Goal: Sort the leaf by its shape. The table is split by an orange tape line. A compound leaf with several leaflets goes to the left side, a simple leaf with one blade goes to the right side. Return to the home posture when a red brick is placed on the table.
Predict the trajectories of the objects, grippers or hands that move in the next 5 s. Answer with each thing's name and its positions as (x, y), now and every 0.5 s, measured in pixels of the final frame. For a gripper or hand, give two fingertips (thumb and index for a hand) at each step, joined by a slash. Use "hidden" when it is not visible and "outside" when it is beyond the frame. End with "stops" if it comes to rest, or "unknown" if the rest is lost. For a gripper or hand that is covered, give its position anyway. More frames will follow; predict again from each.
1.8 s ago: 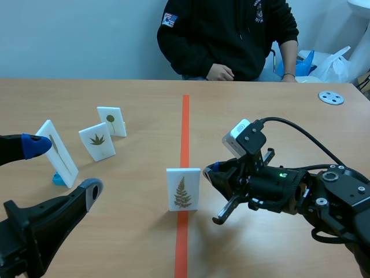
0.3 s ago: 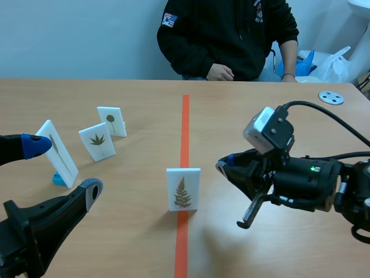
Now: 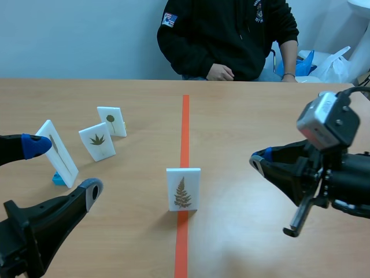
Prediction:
robot's right gripper: (254, 159)/(254, 159) (341, 137)/(341, 137) outside outside outside (319, 168)/(359, 135) (250, 181)/(282, 147) (181, 210)/(210, 175) (149, 223)/(179, 185) (163, 207)/(174, 194) (170, 198)/(172, 195)

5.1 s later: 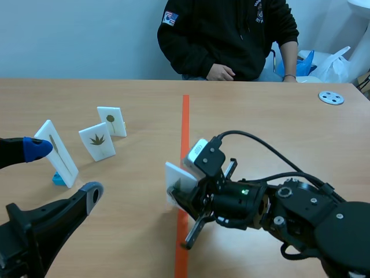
white card with fern leaf: (182, 188) (245, 134) (281, 144) (317, 154) (353, 164) (350, 165) stops
hand on the right: (284, 92)/(291, 97) (284, 92)/(291, 97) (284, 92)/(291, 97) (284, 92)/(291, 97) (284, 92)/(291, 97) (284, 92)/(291, 97) (284, 92)/(291, 97) (284, 92)/(291, 97) (284, 92)/(291, 97) (285, 91)/(293, 96) (296, 70)/(302, 71)
robot's right gripper: (172, 188)/(173, 186) (233, 133)/(235, 132) (318, 111)/(320, 111) (340, 143)/(342, 143) (343, 161)/(346, 161) (327, 155)/(364, 160) (335, 135)/outside (339, 124)/outside (270, 141)/(319, 120) (241, 179)/(290, 149) (245, 180)/(295, 152)

